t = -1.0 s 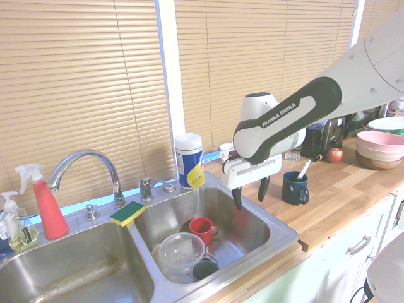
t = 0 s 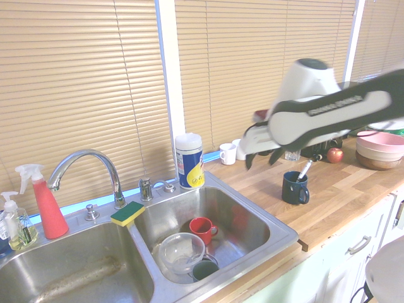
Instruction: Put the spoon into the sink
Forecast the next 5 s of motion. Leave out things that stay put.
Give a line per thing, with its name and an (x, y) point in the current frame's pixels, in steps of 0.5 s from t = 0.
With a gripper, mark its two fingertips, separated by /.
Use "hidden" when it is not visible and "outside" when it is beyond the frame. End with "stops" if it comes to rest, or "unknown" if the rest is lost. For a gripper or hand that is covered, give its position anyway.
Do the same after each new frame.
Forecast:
white-handled metal spoon: (300, 177) (300, 177) (300, 177) (300, 177) (300, 177) (300, 177) (300, 178) (301, 179) (302, 171) (295, 160) (273, 168)
robot gripper: (248, 169)/(271, 165) (266, 165)/(288, 164) (285, 162)/(306, 163) (297, 163)/(318, 166) (297, 172)/(317, 175) (298, 173)/(312, 176) (299, 175)/(307, 177) (300, 174)/(305, 176) (302, 163)/(306, 165) (295, 148)/(300, 150) (271, 155)/(275, 156)

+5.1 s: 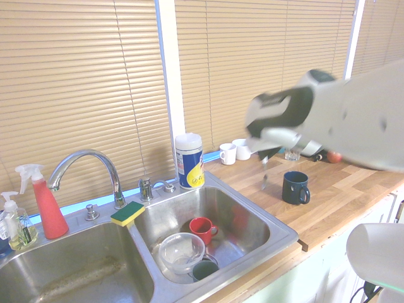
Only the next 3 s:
white-handled metal spoon: (265, 173) (238, 206) (228, 224) (222, 237) (217, 243) (216, 245) (218, 246)
robot gripper: (262, 160)/(267, 160) (234, 195)/(239, 193) (221, 216)/(226, 214) (214, 230)/(219, 228) (210, 237)/(214, 234) (209, 239)/(214, 235) (211, 241)/(215, 237)

